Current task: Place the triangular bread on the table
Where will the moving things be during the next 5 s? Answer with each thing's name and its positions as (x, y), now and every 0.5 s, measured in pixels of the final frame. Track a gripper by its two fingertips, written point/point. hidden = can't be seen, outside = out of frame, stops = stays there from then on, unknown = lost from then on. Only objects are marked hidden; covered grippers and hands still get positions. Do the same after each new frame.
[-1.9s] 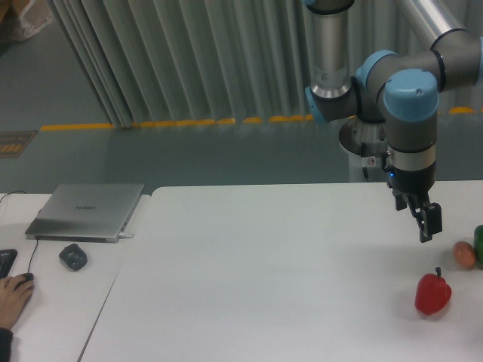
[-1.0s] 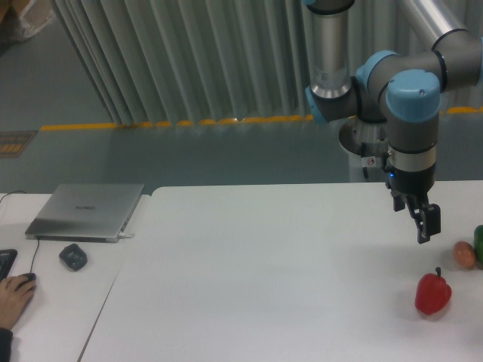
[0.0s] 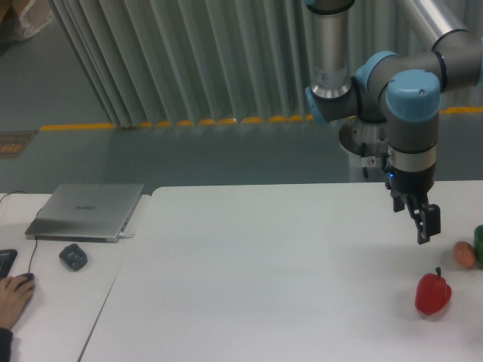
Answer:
gripper: (424, 240)/(401, 211) (426, 239)/(402, 211) (466, 237)/(436, 211) outside outside outside outside outside outside outside outside

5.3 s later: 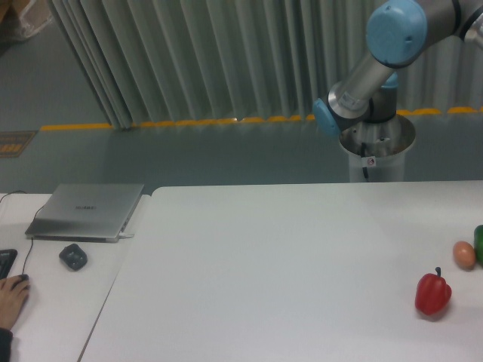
triangular bread: hidden hidden (460, 250) (420, 252) (381, 257) (367, 262) (354, 268) (365, 284) stops
gripper: outside outside outside (425, 241)/(418, 235) (376, 248)/(370, 241) (374, 269)/(358, 250) (383, 273)/(356, 246) (397, 265)/(367, 241) (450, 258)/(419, 231) outside outside

